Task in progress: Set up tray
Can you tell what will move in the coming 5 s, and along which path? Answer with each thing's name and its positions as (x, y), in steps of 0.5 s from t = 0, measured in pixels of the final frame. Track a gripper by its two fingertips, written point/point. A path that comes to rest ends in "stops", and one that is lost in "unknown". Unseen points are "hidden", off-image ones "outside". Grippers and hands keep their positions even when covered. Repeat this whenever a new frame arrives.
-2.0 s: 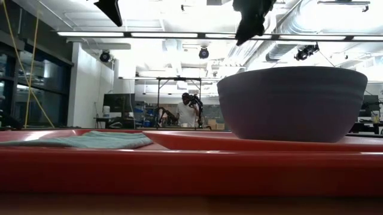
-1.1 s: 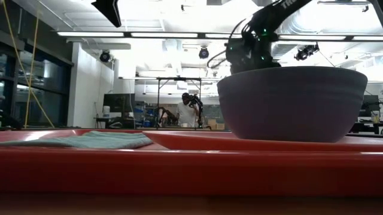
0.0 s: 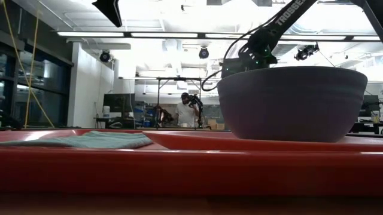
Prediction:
black-handled knife: hidden hidden hidden hidden hidden hidden hidden (176, 46) (167, 64) (165, 64) (127, 48)
robot's left gripper: (120, 27)/(119, 28) (120, 27)/(119, 28) (120, 27)/(119, 28) (120, 27)/(119, 28) (120, 27)/(119, 28) (121, 27)/(120, 28) (128, 33)/(127, 34) (132, 31)/(131, 31) (133, 28)/(131, 29) (141, 21)/(140, 21) (150, 12)/(149, 10)
robot's right gripper: (257, 137)/(253, 137) (256, 137)/(252, 137) (266, 146)/(262, 146) (261, 147)/(260, 147) (258, 143)/(257, 143) (239, 123)/(238, 123) (212, 79)/(211, 80) (178, 27)/(177, 28) (150, 59)/(148, 60) (136, 47)/(132, 48) outside

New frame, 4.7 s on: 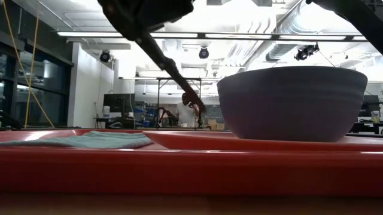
black-handled knife: (164, 64) (118, 44) (115, 52) (129, 80) (124, 95) (120, 110) (108, 114) (98, 113) (92, 114) (89, 130) (80, 141)
robot's left gripper: (148, 15)/(147, 13) (150, 10)/(148, 7) (149, 10)/(148, 7) (149, 13)/(148, 12) (150, 12)/(148, 11) (150, 11)/(148, 10) (155, 19)/(152, 18) (163, 20)/(161, 18) stops
robot's right gripper: (135, 27)/(131, 29) outside (76, 24)/(77, 26) (107, 58)/(108, 59) (125, 57)/(123, 59) (114, 101)/(110, 100) (99, 113)/(95, 111) (94, 112)/(89, 110) (95, 114)/(89, 111) (101, 144)/(95, 142) (89, 143)/(67, 132)

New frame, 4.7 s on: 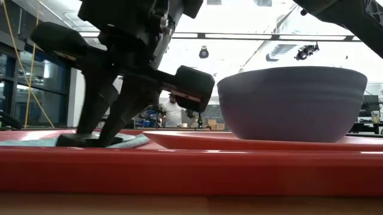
black-handled knife: (89, 141) (77, 142) stops
robot's left gripper: (163, 20)/(161, 19) (161, 21)/(159, 19) (163, 20)/(160, 19) (163, 18)/(162, 17) outside (89, 6)/(89, 6) (84, 14)/(82, 14) (75, 2)/(73, 1) (74, 0)/outside outside outside
robot's right gripper: (93, 144)/(85, 141) (93, 144)/(71, 133) (108, 98)/(89, 89) (154, 25)/(146, 27) (198, 44)/(192, 49) (204, 8)/(202, 14) (207, 38)/(213, 41) (192, 83)/(200, 88) (195, 94)/(203, 99) (183, 79)/(189, 85) (203, 99)/(211, 103)

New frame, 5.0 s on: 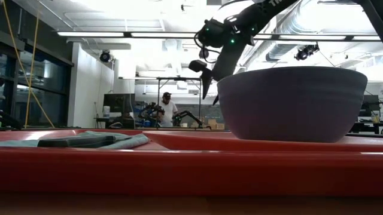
robot's right gripper: (203, 99)/(211, 103) (208, 102)/(216, 107) (206, 83)/(214, 86) (216, 107)/(224, 107) (205, 115)/(213, 116) (199, 124)/(211, 127) (200, 124)/(215, 128) (204, 129)/(219, 132) (203, 132)/(217, 136) (208, 135)/(221, 138) (209, 139)/(218, 141)

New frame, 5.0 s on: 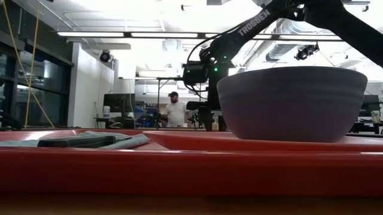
silver fork: hidden hidden hidden hidden (217, 121) (219, 102) (221, 73) (207, 51) (188, 30) (178, 17) (162, 20)
robot's right gripper: (209, 139)/(218, 141) (209, 139)/(215, 141) (211, 140)/(211, 140) (208, 139)/(208, 139) (212, 126)/(212, 126) (217, 104)/(217, 104) (221, 75)/(221, 75) (205, 49)/(205, 49) (192, 17)/(192, 17) outside (172, 6)/(172, 6)

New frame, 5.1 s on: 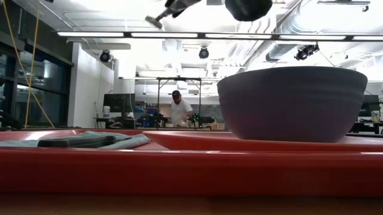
silver fork: (158, 23) (116, 33) (96, 32) (92, 57) (88, 82) (77, 98) (66, 109) (63, 110) (62, 111) (60, 115) (59, 118)
robot's right gripper: (168, 9)/(168, 9) (114, 32)/(114, 32) (95, 27)/(95, 27) (96, 59)/(96, 59) (91, 79)/(91, 79) (82, 100)/(82, 100) (71, 107)/(71, 107) (70, 107)/(70, 107) (70, 108)/(70, 108) (67, 113)/(67, 113) (68, 115)/(68, 115)

